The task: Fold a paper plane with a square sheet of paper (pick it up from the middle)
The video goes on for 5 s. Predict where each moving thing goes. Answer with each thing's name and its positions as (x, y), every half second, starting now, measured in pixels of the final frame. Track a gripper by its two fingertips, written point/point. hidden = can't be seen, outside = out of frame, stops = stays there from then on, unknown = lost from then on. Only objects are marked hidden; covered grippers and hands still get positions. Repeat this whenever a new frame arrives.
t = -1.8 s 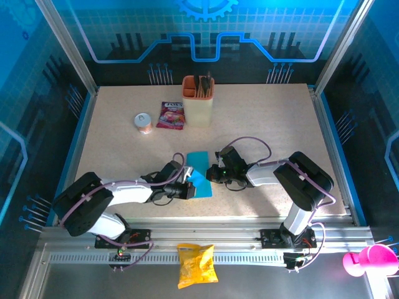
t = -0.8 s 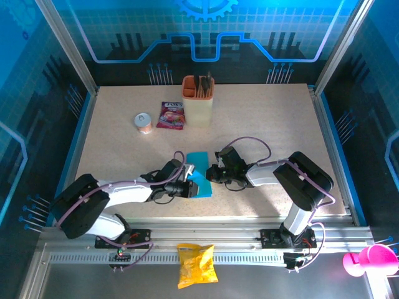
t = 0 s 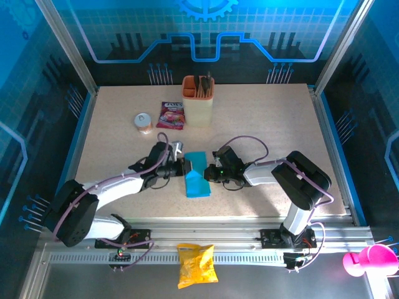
robot's right gripper: (205, 177)/(205, 177) (205, 177)/(205, 177) (205, 177)/(205, 177) (205, 177)/(205, 177) (196, 172)/(196, 172) (185, 180)/(185, 180) (183, 187)/(183, 187) (184, 195)/(184, 195) (194, 198)/(194, 198) (186, 186)/(186, 186) (188, 192)/(188, 192)

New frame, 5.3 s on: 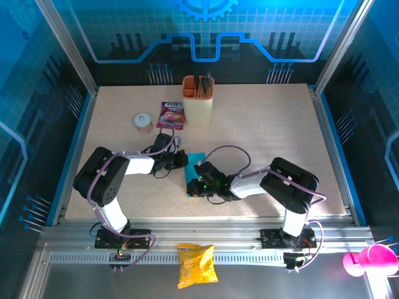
robot's left gripper: (187, 160)/(187, 160) (183, 150)/(183, 150) (189, 147)/(190, 147) (190, 172)/(190, 172) (192, 174)/(192, 173) (187, 158)/(187, 158) (185, 149)/(186, 149) (190, 160)/(191, 160) (194, 165)/(194, 165) (194, 163)/(195, 163) (188, 148)/(198, 147)
robot's right gripper: (188, 190)/(189, 190) (189, 190)/(189, 190) (189, 190)/(189, 190) (189, 190)/(189, 190) (189, 190)/(189, 190) (189, 190)/(190, 190) (189, 190)/(189, 190) (189, 191)/(189, 191) (189, 192)/(189, 192) (203, 206)/(203, 206) (235, 178)/(239, 178)

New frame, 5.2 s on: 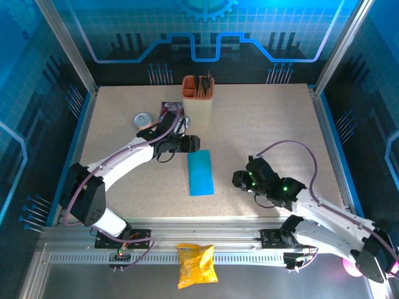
robot's left gripper: (184, 145)/(197, 145) (183, 152)/(195, 153) (178, 157)/(191, 158) (179, 159)/(191, 160) (178, 160)/(190, 161) (178, 160)/(190, 160) (179, 160)/(190, 161) (179, 160)/(191, 161) (184, 177)/(198, 182) (199, 191)/(211, 200) (203, 186)/(213, 193)
robot's right gripper: (235, 177)/(243, 178) (223, 180)/(231, 182) (212, 183)/(221, 185) (210, 185)/(219, 187) (205, 184)/(212, 185) (204, 182)/(210, 184) (204, 176)/(208, 178) (206, 174)/(206, 174) stops

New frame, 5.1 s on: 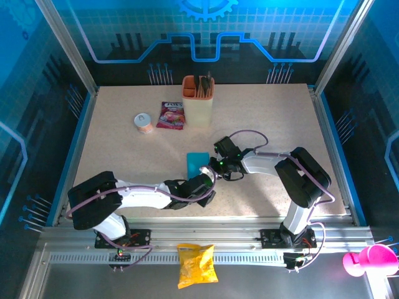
robot's left gripper: (204, 186)/(211, 192) (207, 187)/(207, 187) (210, 188)/(210, 188) (208, 188)/(208, 188) (204, 184)/(204, 184) (199, 180)/(199, 181) (196, 177)/(196, 177) (194, 175)/(194, 176) stops
robot's right gripper: (207, 175)/(207, 175) (206, 174)/(208, 175) (213, 160)/(215, 161) (204, 163)/(204, 163) (204, 167)/(204, 167) (204, 167)/(204, 167) (203, 166)/(203, 166) (203, 166)/(203, 166) (203, 167)/(203, 167) (203, 166)/(203, 166) (205, 160)/(205, 160)

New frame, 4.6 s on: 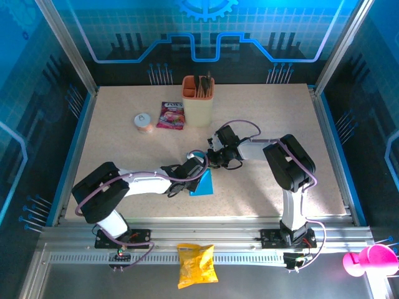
robot's left gripper: (192, 177)/(192, 177) (192, 177)/(192, 177) (192, 177)/(192, 177) (193, 176)/(193, 176) (193, 169)/(196, 170) (199, 185)/(200, 185) (198, 186)/(199, 186) stops
robot's right gripper: (203, 166)/(203, 166) (206, 158)/(206, 158) (203, 172)/(203, 172) (203, 177)/(203, 177) (202, 176)/(202, 176) (202, 176)/(202, 176) (202, 176)/(202, 176) (202, 176)/(202, 176) (202, 176)/(202, 176) (203, 171)/(203, 171) (196, 181)/(196, 181)

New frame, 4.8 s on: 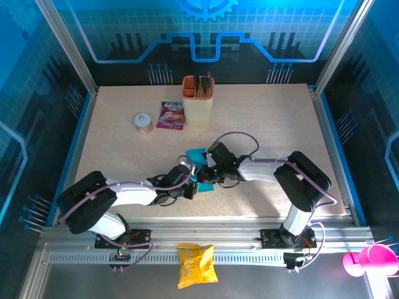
blue folded paper: (199, 171) (199, 169) (201, 169) (202, 168) (203, 166) (203, 166) (203, 166) (204, 166) (205, 168) stops
robot's left gripper: (195, 187)/(196, 187) (196, 187)/(196, 187) (198, 185)/(198, 186) (198, 185)/(198, 185) (193, 192)/(193, 192) (198, 181)/(198, 181) (203, 180)/(204, 180) (192, 190)/(192, 190) (194, 176)/(194, 176) (201, 184)/(201, 184) (200, 185)/(200, 185)
robot's right gripper: (198, 180)/(198, 180) (197, 180)/(197, 180) (201, 175)/(202, 175) (205, 171)/(205, 171) (206, 170)/(206, 170) (206, 168)/(207, 168) (207, 168)/(207, 168) (207, 168)/(207, 168) (208, 171)/(208, 171) (207, 173)/(207, 173) (209, 172)/(211, 172)

